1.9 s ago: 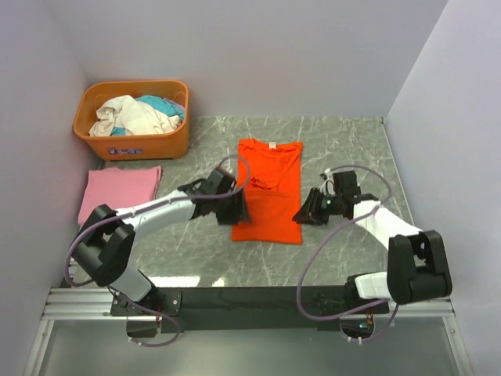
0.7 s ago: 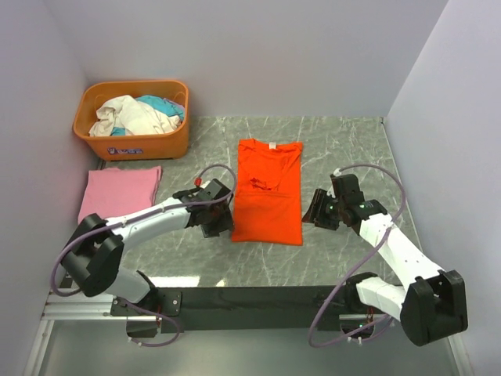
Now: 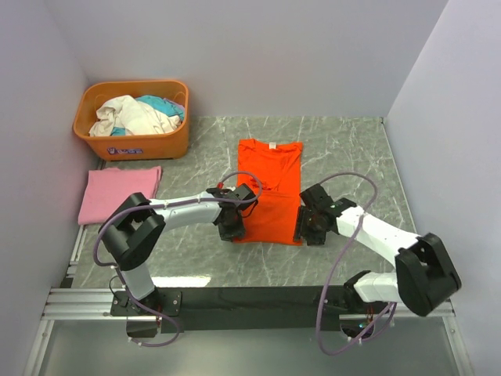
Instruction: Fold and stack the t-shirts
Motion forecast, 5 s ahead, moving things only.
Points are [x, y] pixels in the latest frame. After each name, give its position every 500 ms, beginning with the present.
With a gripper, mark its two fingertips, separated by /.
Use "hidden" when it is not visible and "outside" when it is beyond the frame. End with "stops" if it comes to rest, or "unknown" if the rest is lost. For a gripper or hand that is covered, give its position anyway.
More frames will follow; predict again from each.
orange t-shirt: [268, 192] [268, 192] [268, 192] [262, 213] [260, 210] [259, 196] [259, 195] [259, 194] [258, 194] [257, 192] [256, 190]
robot's left gripper: [232, 241]/[239, 239] [237, 240]/[238, 239] [237, 240]/[238, 239] [226, 262]/[227, 262] [222, 226]/[222, 226] [224, 186]/[224, 186] [225, 181]/[226, 181] [206, 177]/[226, 171] [228, 182]/[239, 180] [231, 171]/[238, 168] [228, 175]/[240, 168]
robot's right gripper: [294, 240]/[307, 243] [293, 241]/[304, 244] [295, 242]/[297, 242] [296, 260]/[296, 260] [294, 225]/[294, 225] [291, 182]/[291, 182] [289, 179]/[289, 179] [292, 173]/[297, 174] [271, 181]/[274, 181] [280, 169]/[281, 170] [280, 166]/[281, 168]

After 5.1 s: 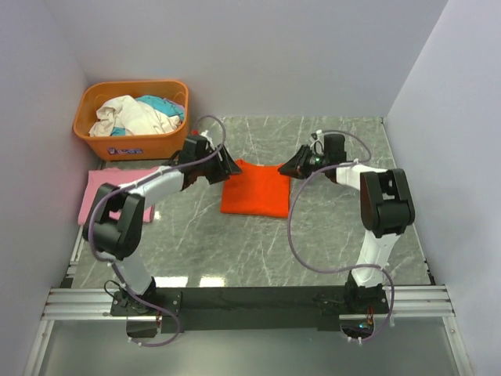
orange t-shirt: [256, 190] [257, 190] [256, 190] [255, 190] [255, 190] [255, 190] [255, 190] [255, 190] [253, 193] [250, 195] [238, 195]
robot's left gripper: [230, 178]/[242, 172] [231, 210]/[233, 208] [217, 217]/[229, 209] [174, 190]/[192, 176] [166, 193]/[186, 182] [162, 196]/[183, 184] [161, 199]/[182, 187] [163, 201]/[183, 188] [192, 202]/[209, 187] [216, 202]/[229, 186] [223, 196]/[223, 196]
robot's right gripper: [278, 171]/[279, 172] [275, 209]/[276, 210] [282, 199]/[283, 199] [282, 165]/[282, 166] [284, 161]/[290, 165] [225, 201]/[237, 194] [218, 218]/[227, 208] [225, 214]/[225, 214] [223, 200]/[223, 200] [220, 206]/[220, 206] [216, 208]/[217, 207]

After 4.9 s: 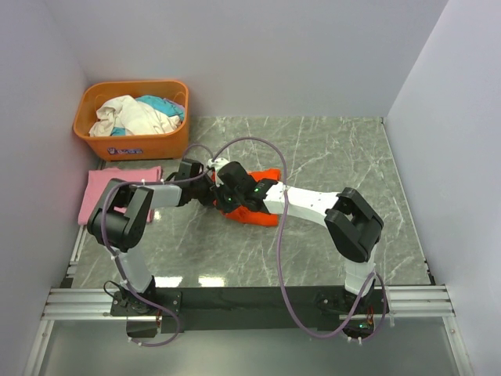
orange t-shirt: [247, 196] [211, 192] [175, 189] [158, 190] [143, 189] [136, 188] [131, 189] [126, 189] stops
robot's left gripper: [226, 198]/[227, 197] [191, 190]/[191, 190] [151, 177]/[151, 177] [135, 174]/[135, 174] [119, 169]/[119, 169] [110, 175]/[110, 175] [105, 183]/[106, 183] [91, 189]/[102, 186] [92, 179]/[116, 163] [100, 184]/[125, 164] [72, 231]/[96, 211]
robot's right gripper: [217, 207]/[217, 207] [221, 214]/[233, 207] [242, 216]/[255, 208] [249, 217]/[262, 210] [252, 216]/[265, 209] [258, 219]/[271, 212] [260, 222]/[272, 215] [260, 221]/[273, 214] [280, 196]/[295, 193] [338, 172]/[363, 179] [361, 186]/[387, 195]

